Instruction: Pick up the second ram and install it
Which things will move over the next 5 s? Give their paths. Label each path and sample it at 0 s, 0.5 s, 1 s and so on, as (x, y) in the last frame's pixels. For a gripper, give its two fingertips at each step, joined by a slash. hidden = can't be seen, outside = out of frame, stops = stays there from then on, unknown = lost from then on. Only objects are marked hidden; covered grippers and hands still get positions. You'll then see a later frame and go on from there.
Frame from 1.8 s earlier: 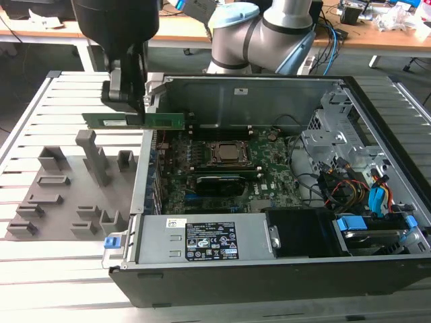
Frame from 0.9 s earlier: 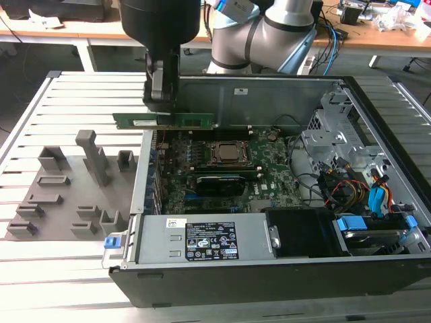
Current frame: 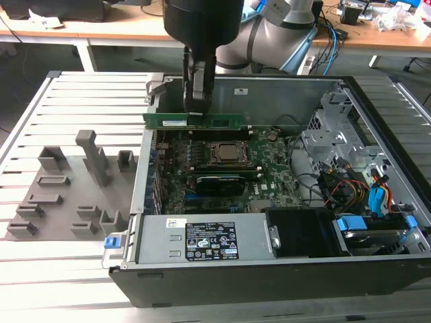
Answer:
green RAM stick: (193, 121) (211, 122) (225, 122) (236, 121) (247, 119) (256, 119) (262, 122) (265, 126) (265, 126) (263, 128) (262, 130)
gripper: (196, 133)/(196, 135) (209, 133)/(209, 135) (226, 133)/(226, 135) (240, 132)/(240, 134) (244, 129)/(244, 131) (252, 127)/(252, 129) (260, 130)/(260, 132) (263, 134)/(263, 135) stops

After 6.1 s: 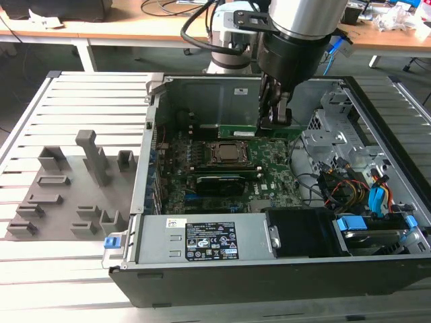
green RAM stick: (259, 133) (257, 136) (256, 139) (255, 143) (253, 145) (250, 148) (248, 150) (246, 152) (242, 155) (238, 157) (234, 159)
gripper: (257, 141)/(257, 143) (256, 143)/(256, 145) (255, 147)/(255, 148) (254, 150)/(254, 151) (252, 152)/(252, 153) (249, 153)/(249, 155) (246, 156)/(246, 157) (246, 158)/(246, 159) (243, 160)/(243, 161) (236, 160)/(236, 162) (231, 161)/(232, 162)

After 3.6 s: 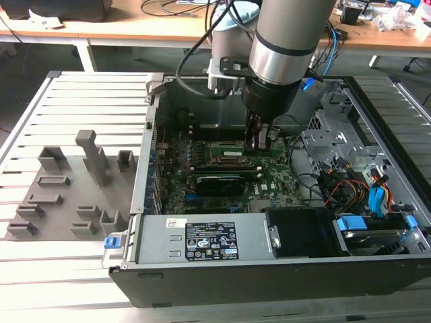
green RAM stick: (246, 153) (241, 155) (237, 157) (233, 159) (228, 162) (227, 163) (226, 164) stops
gripper: (246, 158)/(246, 160) (241, 160)/(241, 162) (236, 160)/(236, 162) (231, 160)/(231, 162) (228, 165)/(228, 167) (227, 167)/(227, 168) stops

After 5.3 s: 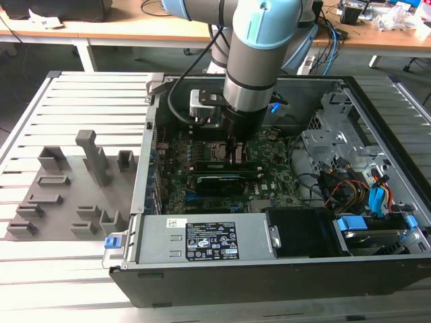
gripper: (228, 169)/(228, 171) (228, 169)/(228, 171) (228, 169)/(228, 171) (228, 162)/(229, 167) (230, 156)/(230, 156) (230, 156)/(230, 156) (230, 156)/(230, 156) (237, 156)/(237, 157) (250, 160)/(250, 161) (254, 166)/(254, 166) (253, 169)/(253, 169)

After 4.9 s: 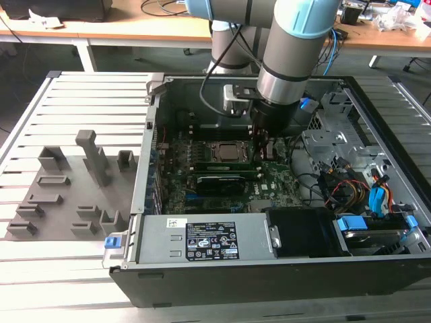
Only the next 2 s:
gripper: (253, 169)/(253, 169) (253, 168)/(253, 168) (250, 165)/(250, 165) (231, 165)/(231, 166) (213, 167)/(213, 167)

